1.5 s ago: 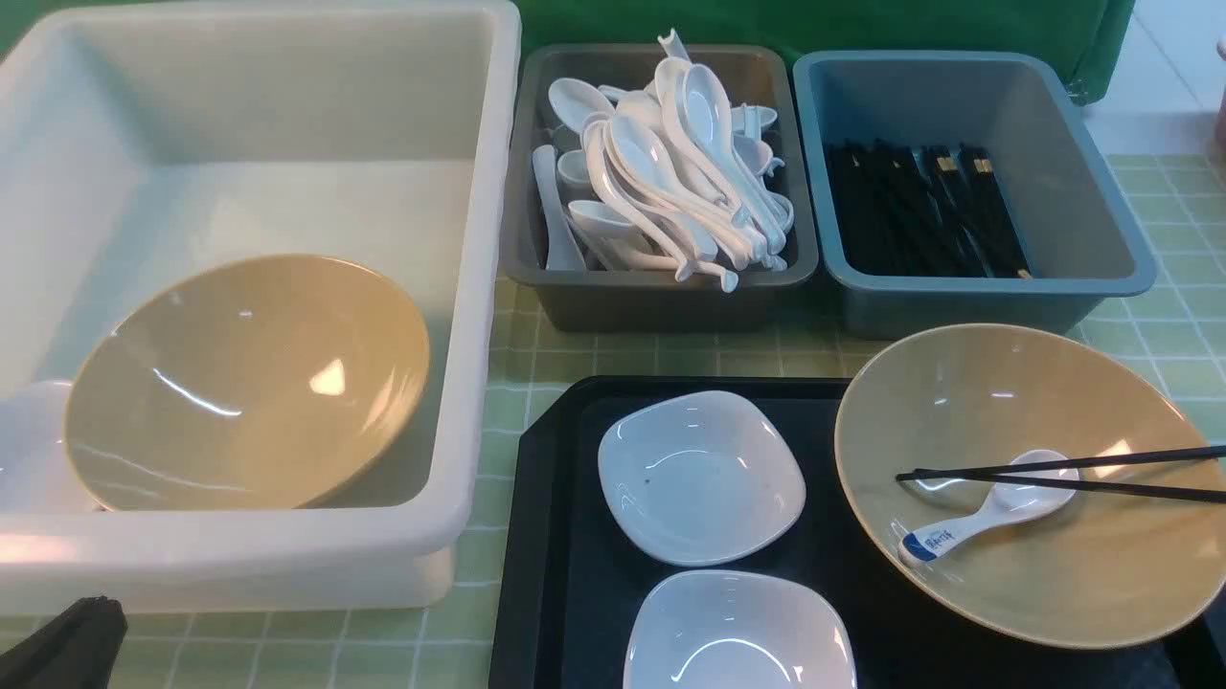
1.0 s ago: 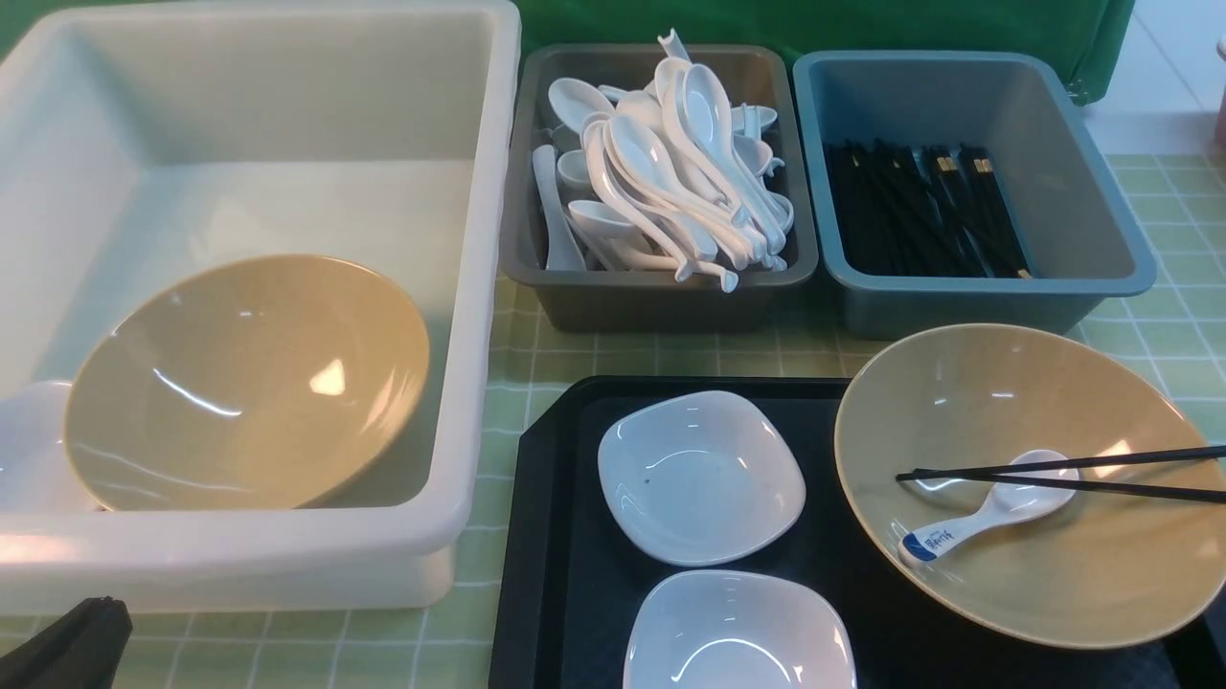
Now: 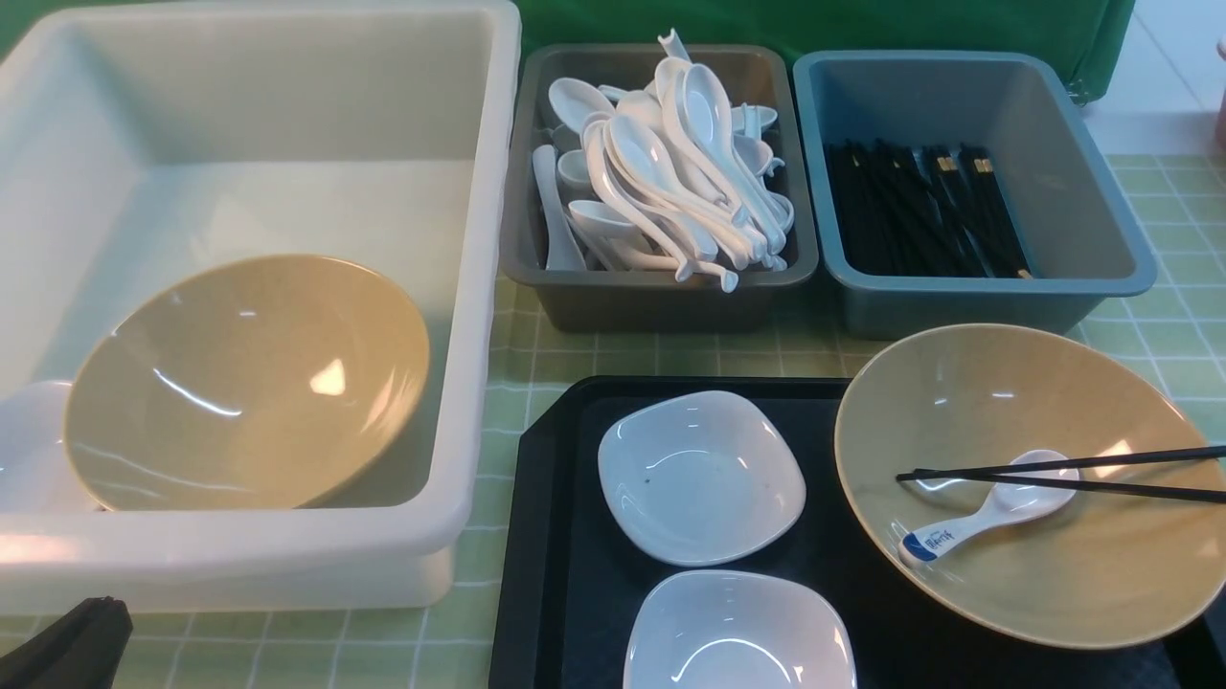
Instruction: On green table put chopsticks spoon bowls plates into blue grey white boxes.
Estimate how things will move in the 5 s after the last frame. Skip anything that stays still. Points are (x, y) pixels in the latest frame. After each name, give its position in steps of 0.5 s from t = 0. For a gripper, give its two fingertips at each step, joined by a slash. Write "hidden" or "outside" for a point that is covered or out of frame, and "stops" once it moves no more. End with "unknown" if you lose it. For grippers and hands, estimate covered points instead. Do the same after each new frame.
black chopsticks: (1079, 475) (1079, 475) (1079, 475) (1079, 475) (1079, 475) (1079, 475) (1079, 475) (1080, 474) (1084, 473) (1043, 324) (967, 154)
robot's left gripper: (112, 611)/(112, 611) (112, 611)/(112, 611) (107, 594)/(107, 594) (63, 537)/(63, 537) outside (97, 192)/(97, 192) (450, 382)/(450, 382) (464, 446)/(464, 446) (466, 453)/(466, 453) (468, 428)/(468, 428) (470, 342)/(470, 343)
robot's right gripper: outside outside outside outside outside outside (1147, 359)/(1185, 328) (1102, 496)/(1121, 419) (1110, 475)/(1111, 467) (982, 342)/(986, 336) (964, 114)/(969, 116)

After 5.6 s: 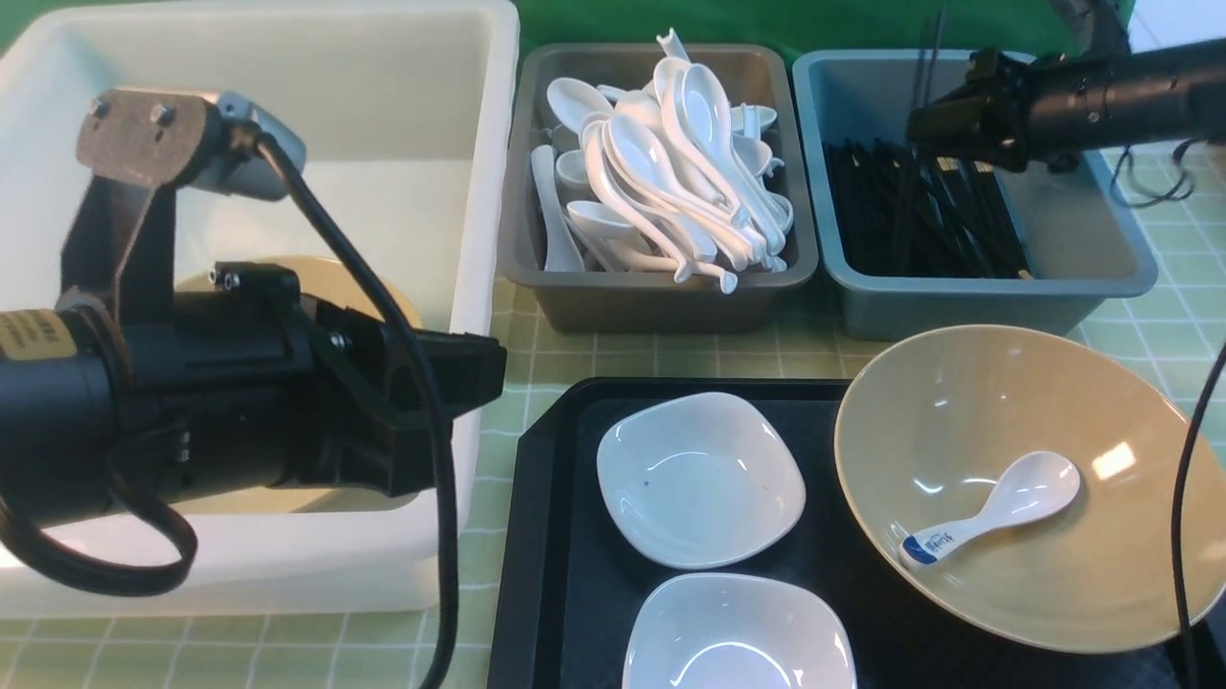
black chopsticks: (918, 144) (916, 207) stops
white spoon with blue mark: (996, 505) (996, 505) (981, 496) (965, 486) (908, 421) (787, 271) (666, 122) (652, 129) stops
robot's left gripper: (491, 367)/(491, 367) (495, 409)/(495, 409) (462, 426)/(462, 426) (456, 431)/(456, 432) (454, 433)/(454, 433) (454, 425)/(454, 426) (454, 425)/(454, 425) (454, 425)/(454, 425) (459, 430)/(459, 430) (545, 334)/(546, 335) (738, 445)/(804, 473)
robot's right gripper: (939, 116)/(954, 131) (1024, 39)/(1059, 11) (998, 475)/(987, 408) (974, 519)/(964, 464) (944, 387)/(943, 374) outside (636, 32)/(646, 32) outside outside (943, 128)/(999, 89) (1116, 408)/(1119, 405)

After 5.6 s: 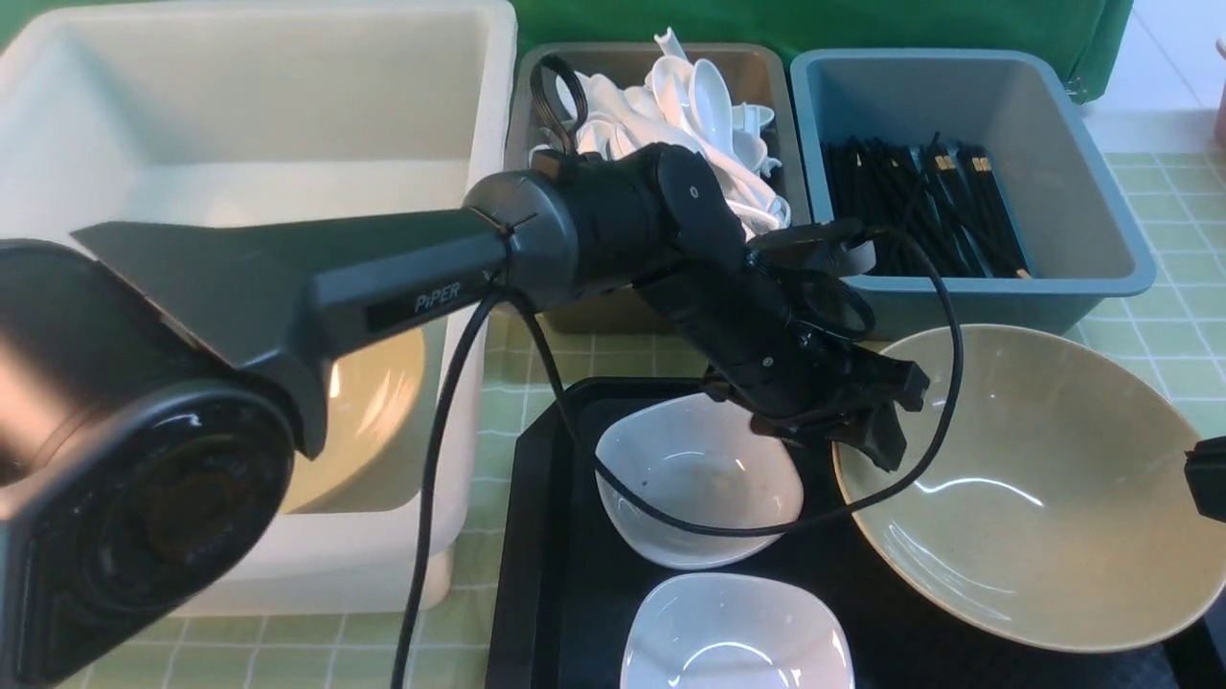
large tan bowl: (1034, 484) (908, 327) (487, 204) (243, 277) (237, 363) (254, 375) stops
small white dish: (701, 478) (701, 478) (701, 478) (701, 478) (701, 478) (701, 478) (687, 468) (663, 451) (649, 444) (646, 444) (707, 422)
robot's left gripper: (866, 460)/(905, 467) (826, 304)/(828, 304) (287, 115)/(290, 114) (80, 335)/(83, 334) (80, 389)/(104, 377) outside/(107, 340) (423, 326)/(512, 369) (589, 476)/(624, 512) (606, 492)/(606, 493) (605, 497)/(605, 497) (603, 510)/(603, 510)
robot's right gripper: (1220, 409)/(1224, 405) (1182, 387)/(1186, 380) (894, 249)/(897, 241) (724, 359)/(727, 352) (723, 358)/(726, 351) (747, 345)/(753, 337) (812, 442)/(854, 436) (759, 470)/(801, 475) (743, 447)/(784, 454) (726, 405)/(765, 413) (726, 423)/(745, 427)

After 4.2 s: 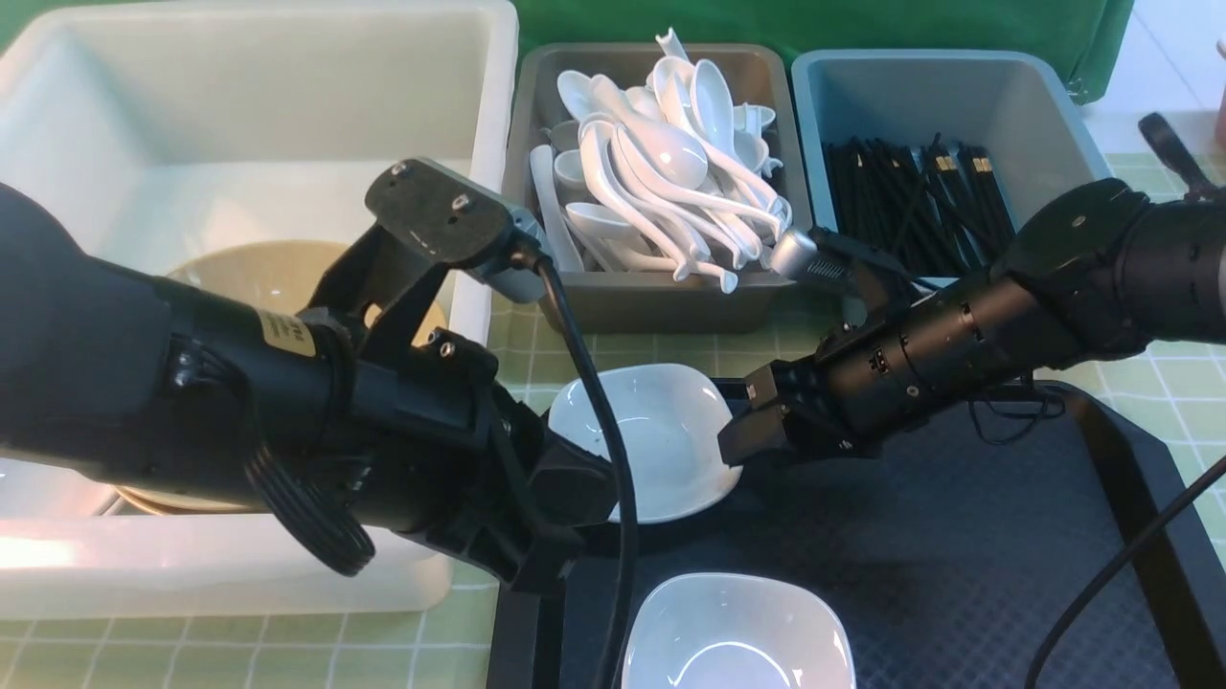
small white dish: (646, 444) (646, 444) (748, 407) (885, 493) (956, 559) (960, 561) (960, 561) (959, 562) (871, 487) (662, 260) (268, 276)
robot's left gripper: (605, 495)/(605, 495) (605, 497)/(605, 497) (602, 517)/(602, 517) (605, 494)/(605, 494) (612, 458)/(616, 460) (605, 459)/(693, 509) (777, 477)/(858, 502) (851, 539)/(893, 552) (863, 488)/(865, 488) (609, 200)/(612, 200) (82, 278)/(85, 276)
robot's right gripper: (741, 422)/(782, 429) (714, 415)/(751, 424) (767, 397)/(772, 398) (1032, 444)/(1038, 445) (1047, 513)/(1081, 517) (1074, 359)/(1155, 352) (1132, 432)/(1219, 396) (1116, 474)/(1173, 433) (1142, 456)/(1145, 454) (1055, 354)/(1057, 351) (731, 388)/(732, 383)

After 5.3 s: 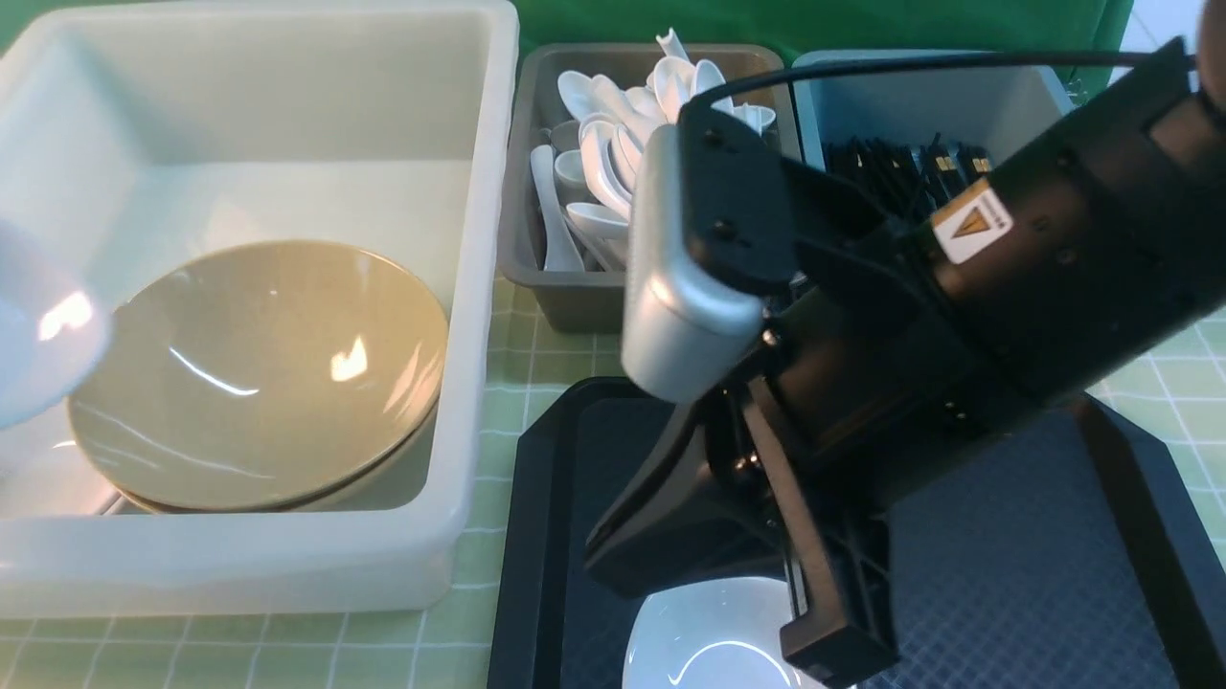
small white dish: (4, 322) (14, 436) (23, 455) (23, 455) hidden hidden hidden (23, 455) stops
small white dish: (738, 660) (738, 660) (738, 660) (738, 660) (738, 660) (738, 660) (577, 449) (376, 186) hidden (12, 414) (18, 436)
robot's left gripper: outside outside outside outside/(135, 337) (627, 504)/(700, 546) (634, 611)/(697, 650) (697, 621)/(699, 623) (274, 177)/(277, 177) outside outside outside
robot's right gripper: (591, 495)/(592, 490) (589, 498)/(591, 489) (589, 499)/(591, 489) (752, 339)/(755, 332) (968, 463)/(972, 451) (1078, 456)/(1084, 441) (1075, 429)/(1082, 410) (812, 272)/(817, 254) (446, 375)/(452, 355) (448, 396)/(454, 372) (479, 372)/(487, 348)

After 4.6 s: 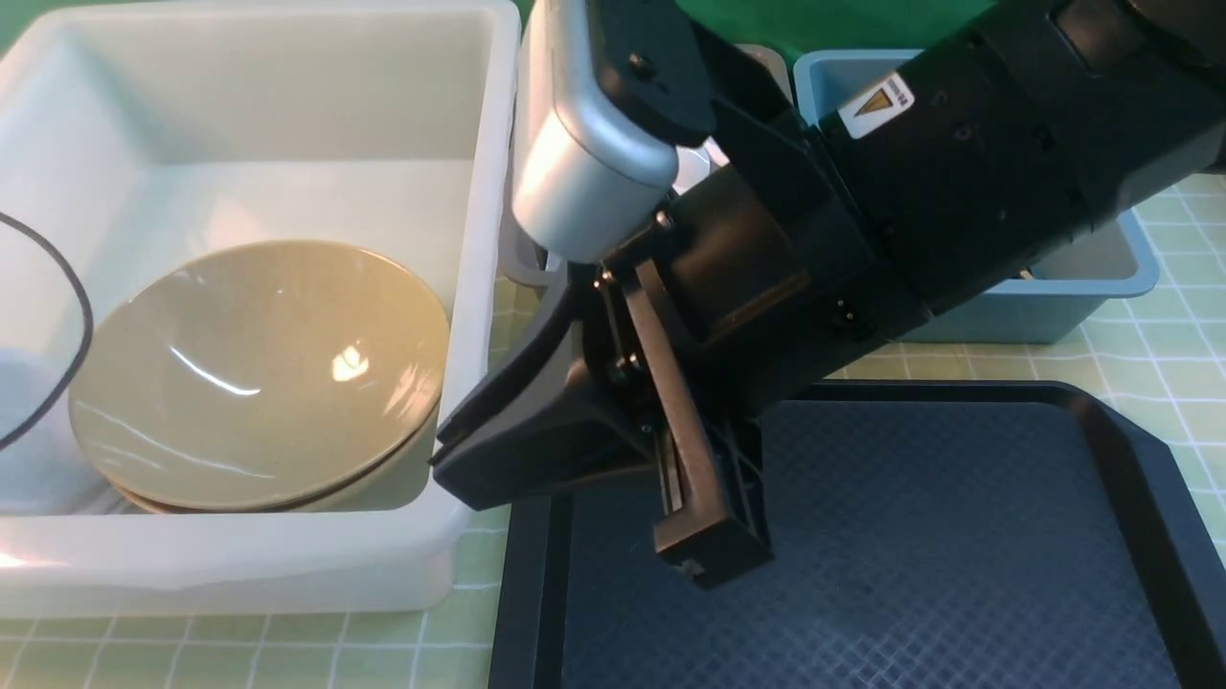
robot's left gripper: outside outside (293, 232)/(377, 224) (384, 678)/(384, 678) outside outside (179, 545)/(179, 545) (87, 601)/(87, 601) (95, 618)/(96, 618) stops
robot's right gripper: (448, 397)/(455, 373) (526, 330)/(535, 310) (915, 273)/(933, 259) (1199, 409)/(1224, 390) outside outside outside outside outside outside outside

